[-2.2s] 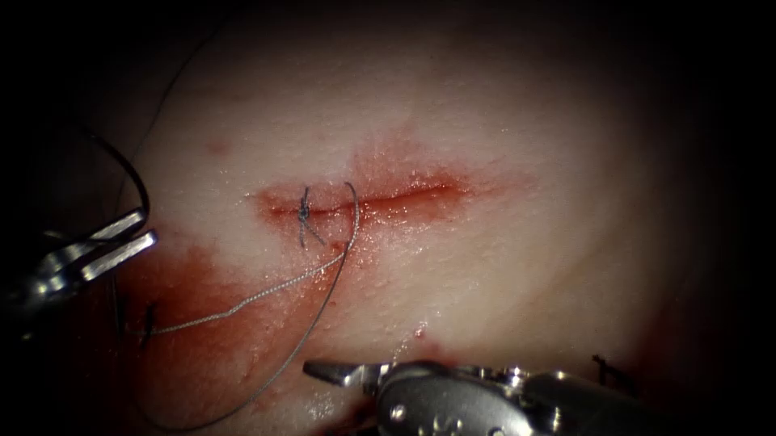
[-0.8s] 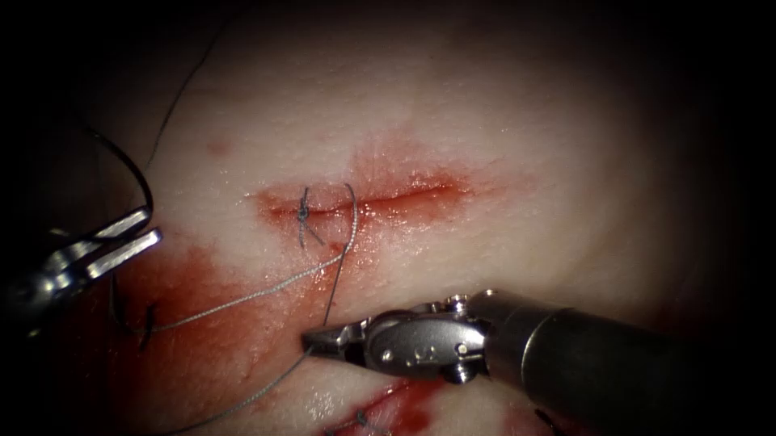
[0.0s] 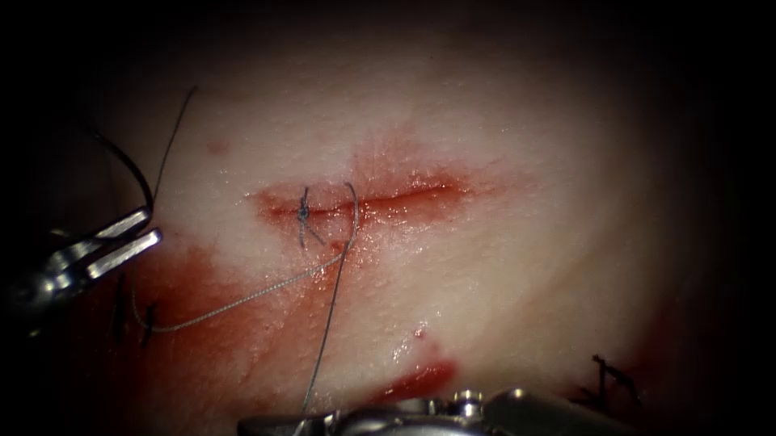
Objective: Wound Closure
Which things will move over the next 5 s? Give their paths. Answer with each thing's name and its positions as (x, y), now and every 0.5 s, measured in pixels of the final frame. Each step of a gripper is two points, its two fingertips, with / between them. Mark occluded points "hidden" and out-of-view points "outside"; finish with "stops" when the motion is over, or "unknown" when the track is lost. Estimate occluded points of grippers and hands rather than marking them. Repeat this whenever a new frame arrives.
curved suture needle: (126, 166) (126, 166) (126, 166) (126, 166) (127, 165) (128, 164) (130, 163) (130, 163) (131, 162) (131, 161) (126, 92)
blue-grey suture thread: (257, 283) (257, 283) (257, 283) (278, 297) (292, 304) (301, 306) (310, 308) (320, 294) (329, 280) (338, 266) (353, 282)
left gripper: (148, 213)/(159, 235) (148, 212)/(159, 233) (149, 211)/(160, 233) (148, 211)/(159, 233) (149, 210)/(160, 232) (151, 210)/(162, 232) (153, 210)/(164, 231) (153, 208)/(164, 230) (153, 207)/(164, 228) (153, 206)/(165, 226) (180, 85)/(192, 101)
right gripper: (239, 424)/(241, 434) (358, 266)/(375, 337) (318, 248)/(333, 305) (288, 379)/(295, 399) (299, 384)/(305, 404) (335, 306)/(346, 350) (372, 228)/(388, 296) (342, 297)/(354, 342) (312, 367)/(320, 389) (283, 434)/(286, 434) (300, 407)/(311, 434)

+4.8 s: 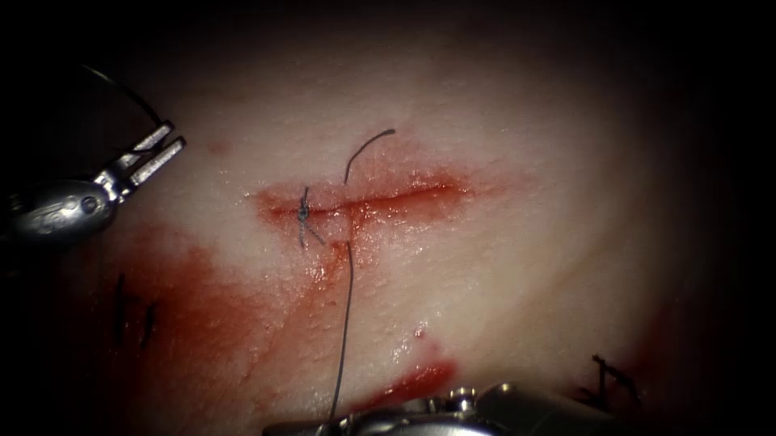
curved suture needle: (126, 92) hidden hidden (205, 73) stops
left gripper: (170, 125)/(183, 142) (196, 27)/(206, 39) (211, 17)/(221, 33) (171, 50)/(233, 127) (266, 173)/(294, 235) (362, 297)/(363, 337) (395, 364)/(389, 403) (430, 406)/(424, 421) (406, 390)/(404, 398) (386, 356)/(383, 366) (378, 346)/(372, 362)
right gripper: (263, 430)/(269, 434) (355, 373)/(375, 434) (395, 348)/(409, 428) (410, 334)/(421, 413) (445, 307)/(448, 385) (464, 293)/(463, 370) (461, 297)/(460, 373) (455, 303)/(455, 379) (440, 291)/(440, 365) (364, 242)/(378, 310) (346, 254)/(357, 302)

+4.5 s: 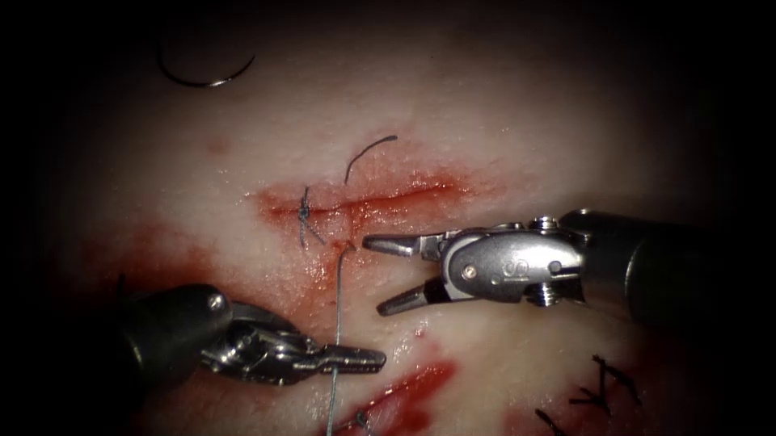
blue-grey suture thread: (343, 281) (342, 280) (341, 279) (342, 275) (376, 270) (395, 262) (395, 260) (397, 259) (378, 262) (342, 266) (284, 247)
left gripper: (386, 356)/(383, 366) (378, 346)/(372, 362) (371, 335)/(362, 359) (363, 310)/(342, 366) (373, 297)/(360, 358) (393, 326)/(386, 355) (402, 348)/(391, 375) (408, 378)/(399, 398) (375, 381)/(370, 395) (318, 363)/(316, 374) (225, 314)/(230, 324)
right gripper: (364, 242)/(378, 310) (346, 254)/(357, 302) (329, 266)/(336, 294) (324, 265)/(326, 277) (401, 222)/(403, 234) (433, 205)/(433, 217) (436, 195)/(436, 206) (438, 191)/(438, 202) (435, 206)/(435, 218) (429, 233)/(429, 245) (404, 226)/(408, 287)

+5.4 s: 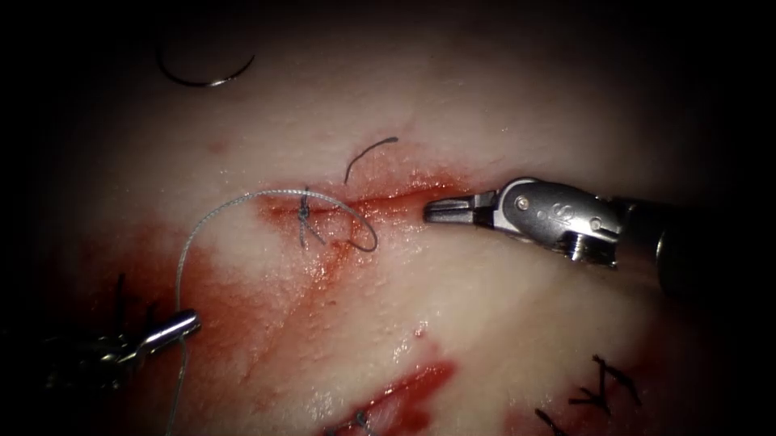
blue-grey suture thread: (267, 247) (279, 236) (299, 240) (323, 252) (332, 254) (316, 266) (301, 256) (291, 250) (295, 254) (307, 258) (336, 256)
left gripper: (195, 316)/(200, 325) (218, 280)/(223, 291) (275, 254)/(279, 265) (335, 264)/(337, 275) (350, 314)/(350, 326) (329, 276)/(329, 289) (326, 204)/(326, 217) (324, 151)/(324, 163) (310, 178)/(309, 189) (308, 227)/(307, 238) (348, 256)/(348, 266)
right gripper: (426, 207)/(424, 218) (352, 199)/(352, 210) (305, 207)/(307, 218) (292, 199)/(293, 212) (286, 170)/(291, 229) (302, 193)/(304, 247) (293, 224)/(307, 277) (287, 248)/(312, 301) (296, 221)/(319, 276) (312, 195)/(328, 248) (339, 171)/(342, 220)

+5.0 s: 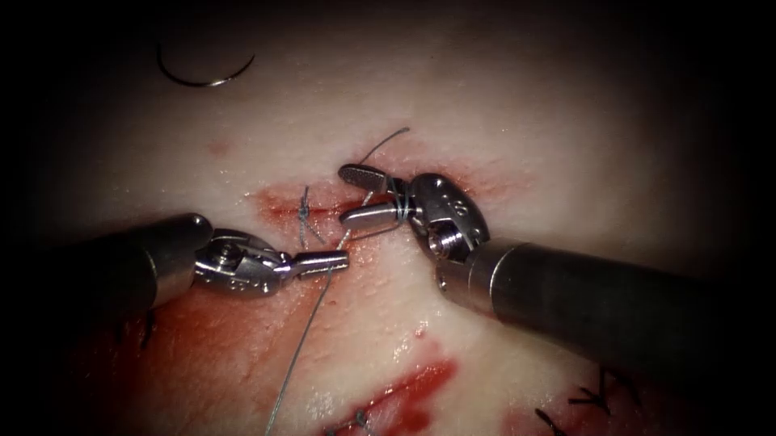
blue-grey suture thread: (336, 256) (356, 256) (350, 251) (345, 245) (328, 242) (291, 239) (253, 228) (247, 209) (258, 195) (266, 178) (267, 170)
left gripper: (348, 256)/(348, 266) (381, 243)/(382, 256) (381, 223)/(383, 234) (381, 206)/(382, 217) (356, 200)/(358, 211) (310, 156)/(313, 169) (287, 64)/(291, 76) (290, 13)/(295, 27) outside outside outside
right gripper: (339, 171)/(342, 220) (371, 176)/(364, 217) (366, 154)/(357, 193) (359, 132)/(350, 163) (341, 142)/(336, 155) (333, 169)/(329, 179) (322, 185)/(317, 195) (305, 181)/(300, 191) (322, 197)/(316, 208) (341, 238)/(335, 249) (351, 271)/(346, 282)

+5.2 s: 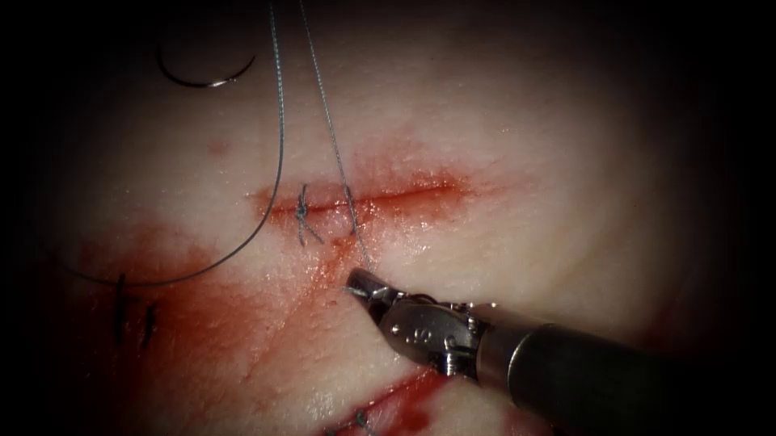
blue-grey suture thread: (268, 170) (276, 170) (269, 172) (262, 174) (245, 180) (279, 248) (286, 245) (293, 244) (296, 251) (294, 257) (293, 263)
left gripper: outside outside outside outside (289, 11)/(293, 24) (327, 210)/(327, 225) (325, 210)/(325, 223) (324, 207)/(324, 218) (327, 195)/(327, 207) (327, 199)/(327, 210) (327, 202)/(327, 213)
right gripper: (353, 271)/(348, 282) (331, 275)/(326, 287) (332, 296)/(326, 312) (333, 317)/(326, 338) (347, 323)/(337, 383) (316, 220)/(308, 252) (304, 182)/(303, 203) (298, 164)/(302, 177) (313, 225)/(320, 236) (316, 266)/(344, 287) (318, 298)/(363, 327)

